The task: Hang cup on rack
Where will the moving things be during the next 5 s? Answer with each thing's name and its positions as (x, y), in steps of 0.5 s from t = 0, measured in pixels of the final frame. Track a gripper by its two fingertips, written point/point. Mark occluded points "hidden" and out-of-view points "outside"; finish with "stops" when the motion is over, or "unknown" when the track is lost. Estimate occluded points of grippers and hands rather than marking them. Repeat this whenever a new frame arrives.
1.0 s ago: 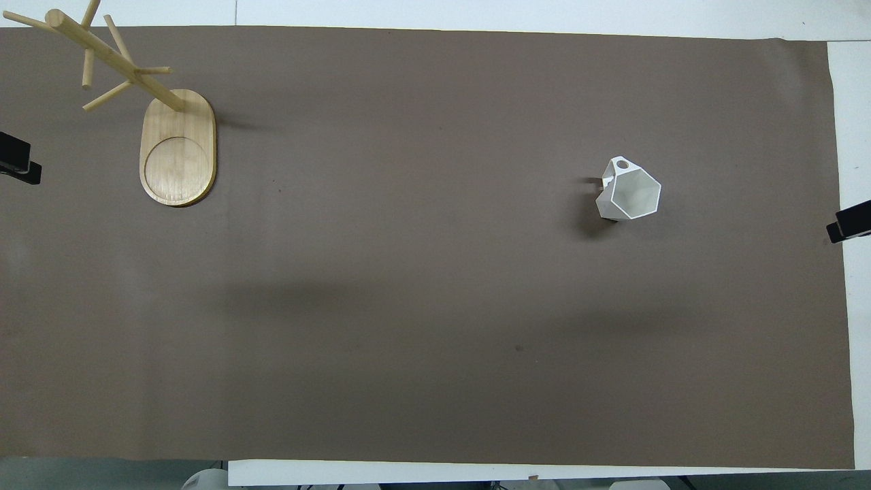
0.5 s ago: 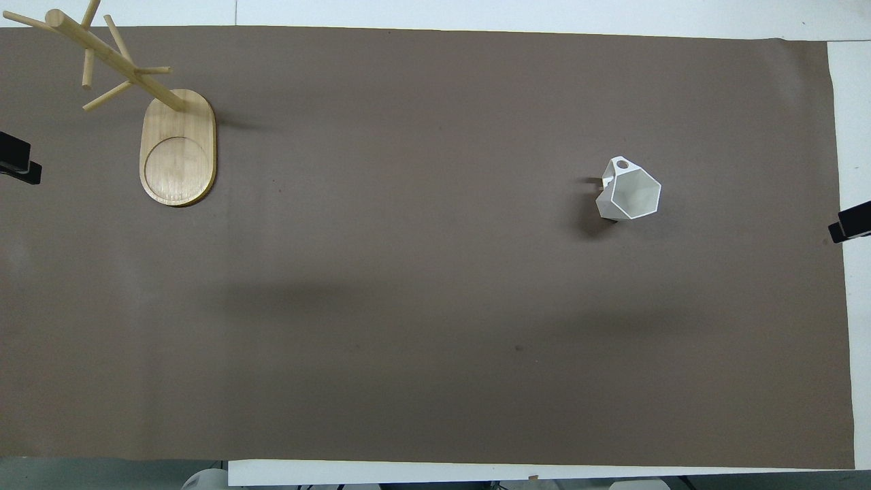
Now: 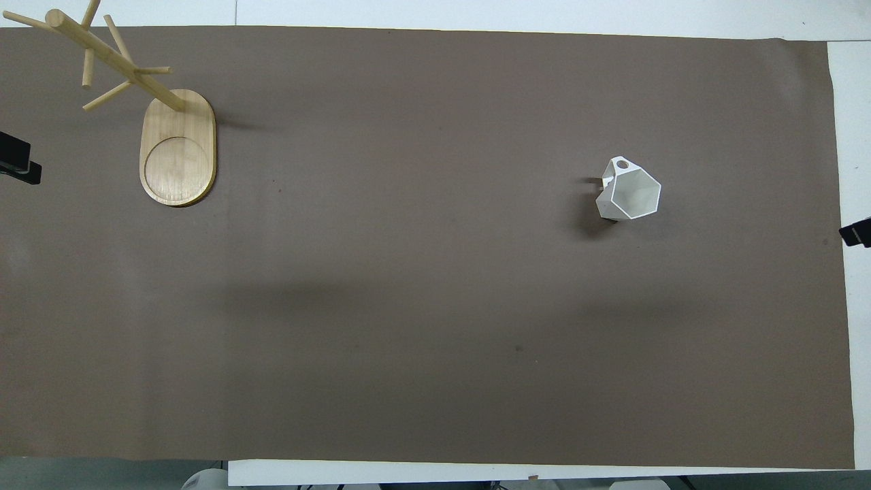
white faceted cup: (629, 191) (629, 191) (629, 191) (629, 191) (629, 191) (627, 189) (625, 189) (622, 190) (552, 159) (465, 146) (399, 153)
robot's left gripper: (29, 174)/outside (29, 174)/outside (29, 174)/outside (29, 174)/outside (30, 174)/outside (31, 175)/outside (30, 176)/outside (32, 177)/outside (37, 176)/outside (224, 133)/(152, 149) (329, 144)/(267, 174)
robot's right gripper: outside/(848, 236) (850, 159)/(824, 213) (766, 147)/(763, 200) (681, 159)/(679, 209) (632, 167)/(632, 215) (619, 170)/(619, 218) (603, 176)/(605, 224) (597, 180)/(599, 218) (535, 149)/(540, 193) (443, 132)/(441, 180) (396, 149)/(388, 195)

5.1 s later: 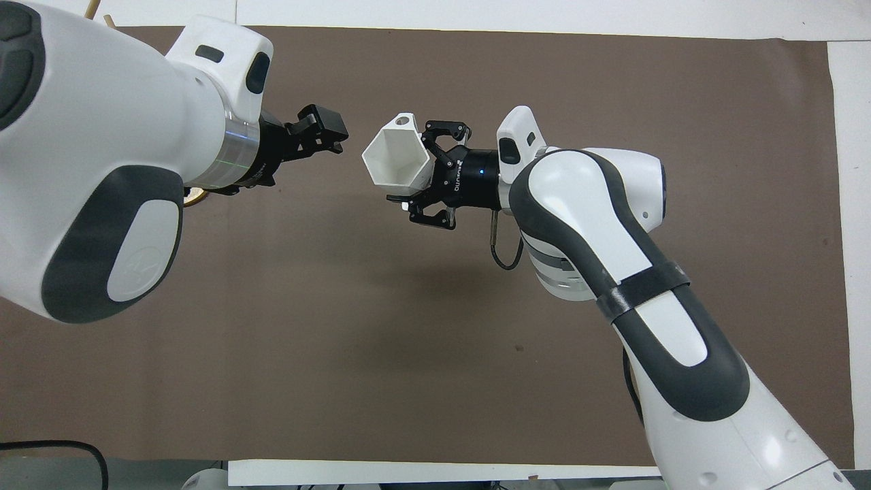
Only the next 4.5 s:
white faceted cup: (397, 155) (406, 156) (409, 158) (413, 156) (368, 129) (275, 107) (206, 97) (174, 91) (174, 80) (167, 97)
robot's left gripper: (331, 144)/(269, 175) (387, 154)/(332, 185) (398, 154)/(372, 171) (386, 165)/(383, 167) (327, 132)/(324, 135) (220, 101)/(218, 104) (162, 108)/(160, 111) (147, 111)/(145, 114) (131, 115)/(120, 132) (103, 178)/(46, 208)
robot's right gripper: (398, 148)/(390, 195) (405, 149)/(396, 194) (406, 151)/(397, 196) (412, 148)/(402, 195) (488, 129)/(482, 188) (713, 164)/(715, 223) (836, 185)/(811, 240) outside/(840, 240) outside/(837, 238) outside/(841, 238)

